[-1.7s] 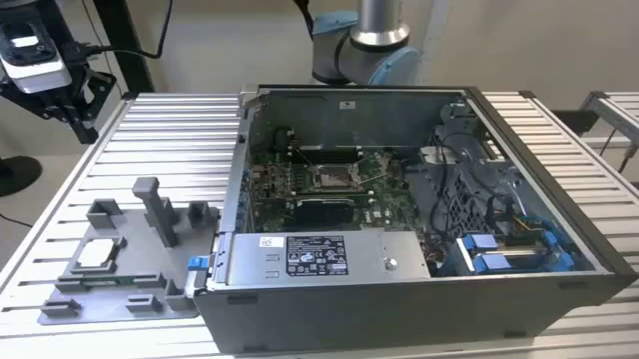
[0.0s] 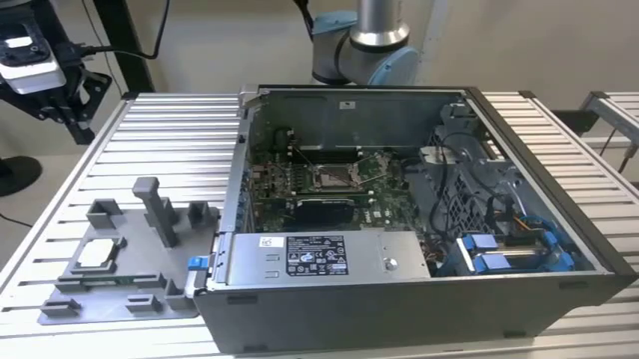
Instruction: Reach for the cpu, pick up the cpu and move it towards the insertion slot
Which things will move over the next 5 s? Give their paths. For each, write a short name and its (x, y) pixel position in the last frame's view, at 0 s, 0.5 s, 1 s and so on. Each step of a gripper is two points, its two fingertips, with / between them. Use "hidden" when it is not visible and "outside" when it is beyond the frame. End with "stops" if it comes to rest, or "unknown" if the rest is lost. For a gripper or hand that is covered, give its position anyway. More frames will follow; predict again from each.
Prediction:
black two-finger gripper: (82, 144)/(91, 142) (73, 150)/(82, 148) (65, 156)/(74, 154) (61, 159)/(70, 157) (59, 161)/(68, 159) (57, 163)/(66, 161) (55, 165)/(64, 163) (54, 166)/(63, 164) (45, 164)/(70, 164) (37, 163)/(76, 163) (31, 163)/(79, 162)

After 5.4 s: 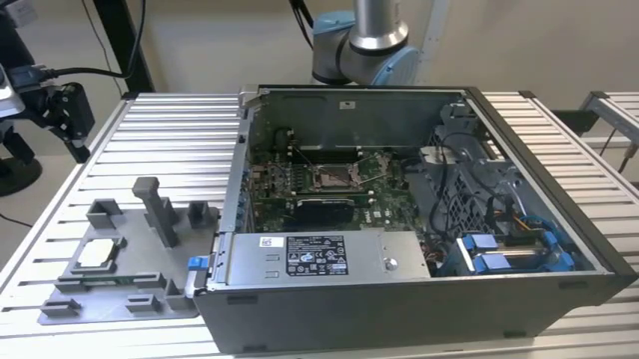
black two-finger gripper: (30, 163)/(80, 162) (31, 163)/(81, 162) (32, 165)/(82, 164) (34, 169)/(84, 168) (36, 171)/(85, 170) (38, 174)/(86, 173) (39, 176)/(88, 175) (40, 178)/(88, 177) stops

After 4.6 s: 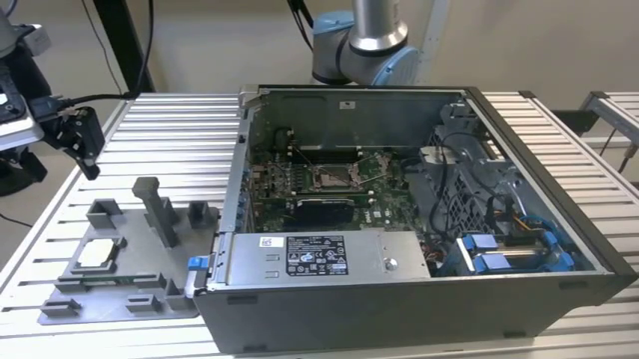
black two-finger gripper: (42, 181)/(90, 179) (43, 182)/(91, 181) (44, 184)/(92, 182) (46, 186)/(93, 184) (47, 188)/(95, 186) (48, 190)/(95, 188) (48, 193)/(96, 191) (49, 195)/(97, 193) (50, 198)/(98, 195) (50, 200)/(99, 198) (51, 203)/(100, 200)

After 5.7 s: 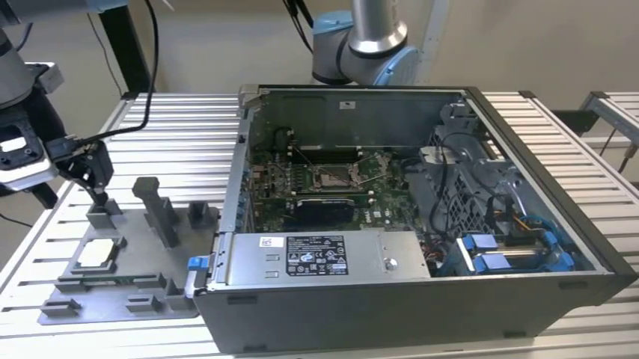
black two-finger gripper: (52, 206)/(101, 204) (53, 209)/(102, 206) (54, 212)/(103, 209) (56, 214)/(104, 211) (58, 215)/(105, 212) (59, 217)/(106, 214) (59, 218)/(106, 215) (60, 219)/(107, 216) (59, 220)/(106, 217) stops

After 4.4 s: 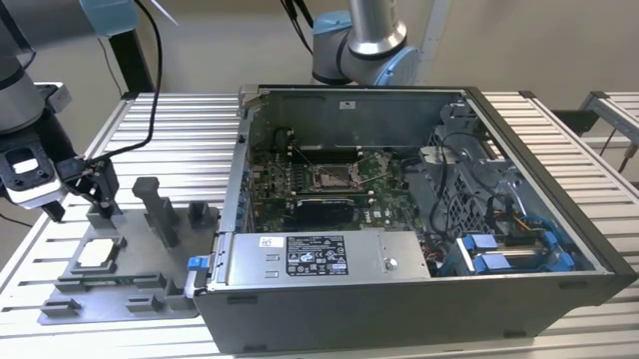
black two-finger gripper: (59, 220)/(106, 217) (58, 224)/(105, 221) (58, 226)/(104, 223) (59, 228)/(105, 226) (61, 230)/(107, 228) (61, 232)/(107, 230) (62, 234)/(108, 232) (64, 236)/(109, 234) (65, 238)/(110, 236) stops

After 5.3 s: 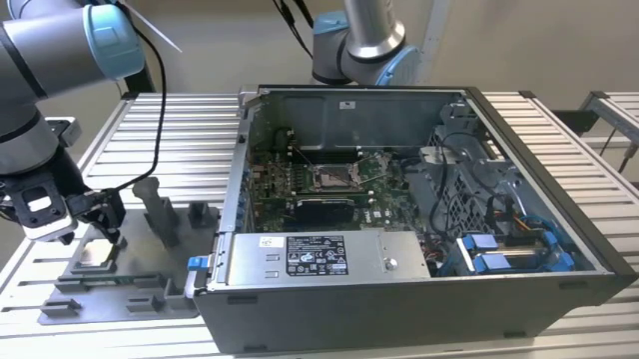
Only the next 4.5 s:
black two-finger gripper: (69, 243)/(113, 241) (70, 245)/(113, 244) (72, 247)/(114, 246) (73, 249)/(114, 248) (74, 251)/(114, 250) (75, 253)/(115, 252) stops

